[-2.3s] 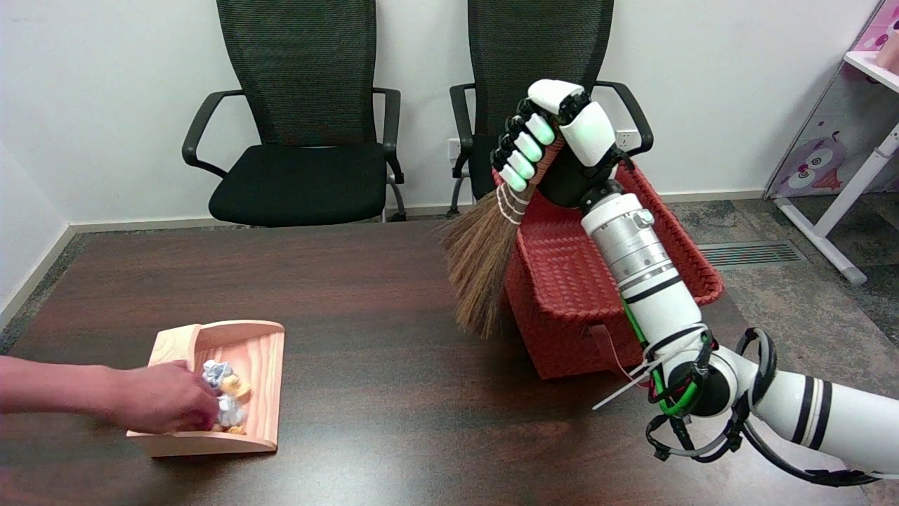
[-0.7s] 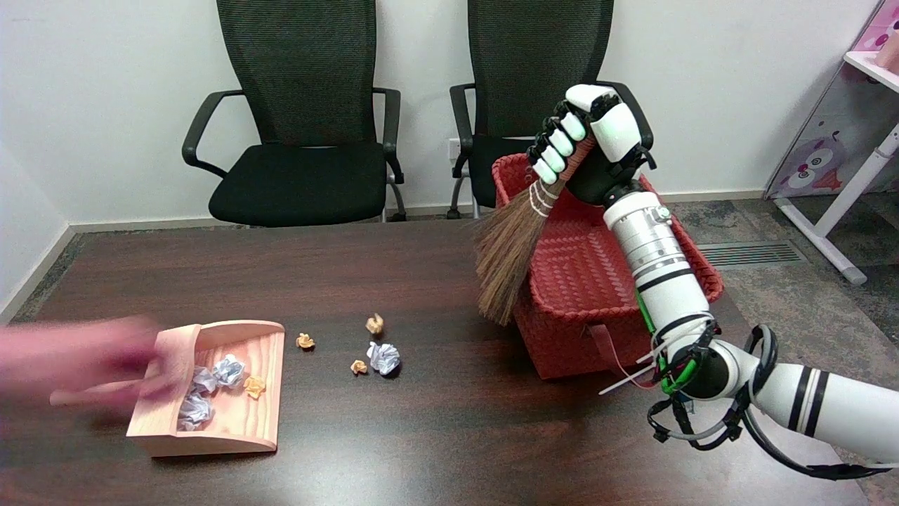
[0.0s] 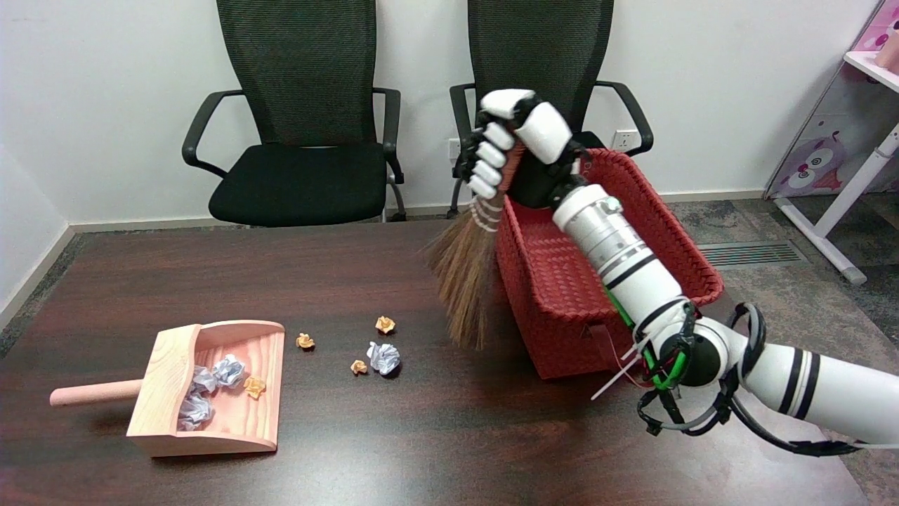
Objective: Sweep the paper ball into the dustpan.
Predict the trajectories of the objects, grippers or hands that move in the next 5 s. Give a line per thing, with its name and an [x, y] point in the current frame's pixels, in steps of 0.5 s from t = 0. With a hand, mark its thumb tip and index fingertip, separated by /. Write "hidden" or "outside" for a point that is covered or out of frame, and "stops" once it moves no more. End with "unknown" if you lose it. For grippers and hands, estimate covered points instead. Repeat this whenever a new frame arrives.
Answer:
straw hand broom: [478, 236] [446, 262] [440, 267] [421, 262] [403, 257] [396, 284] [386, 306] [372, 320] [340, 346] [306, 365] [306, 337]
small orange paper ball: [385, 325] [385, 325] [385, 325] [385, 325] [385, 325] [385, 325] [385, 325] hidden hidden [326, 335] hidden
five-fingered robot hand: [479, 119]/[471, 139] [387, 157]/[394, 178] [340, 197]/[357, 215] [316, 201]/[336, 214] [292, 205]/[316, 214] [292, 235]/[317, 243] [285, 256]/[310, 263] [268, 263]/[292, 270] [244, 261]/[267, 271] [260, 246]/[260, 261] [280, 210]/[274, 227]

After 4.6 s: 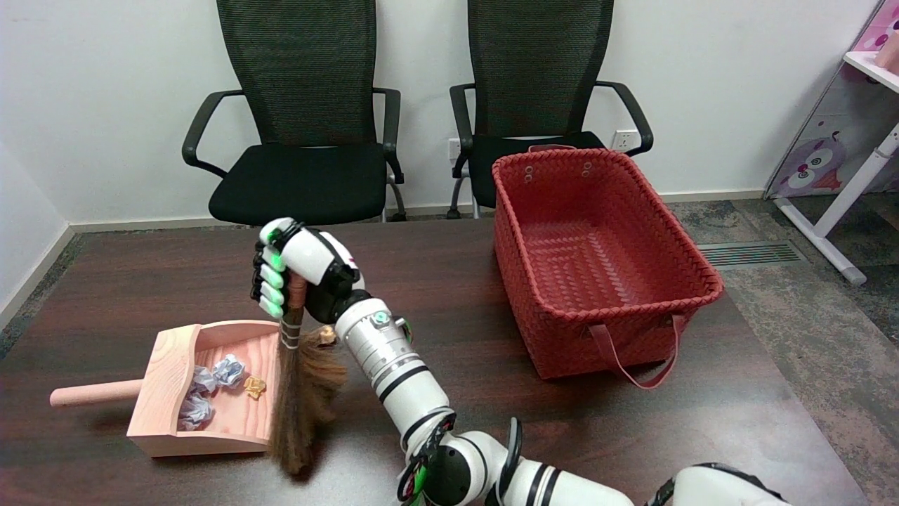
straw hand broom: [299, 368] [308, 329] [316, 290] [331, 267] [356, 267] [380, 267] [365, 306] [339, 336] [292, 364] [228, 369] [198, 356]
small orange paper ball: [326, 335] hidden hidden hidden hidden [316, 343] [316, 343] [316, 343] hidden hidden [236, 426]
small orange paper ball: [254, 385] [250, 386] [247, 386] [244, 387] [244, 387] [244, 387] [244, 387] [244, 387] [244, 387] hidden [221, 405]
five-fingered robot hand: [263, 243]/[258, 259] [285, 202]/[278, 219] [307, 161]/[298, 179] [314, 147]/[310, 164] [300, 173]/[307, 187] [285, 200]/[305, 210] [250, 260]/[272, 267] [219, 290]/[242, 295] [188, 278]/[199, 292] [167, 240]/[166, 259] [173, 203]/[165, 226]

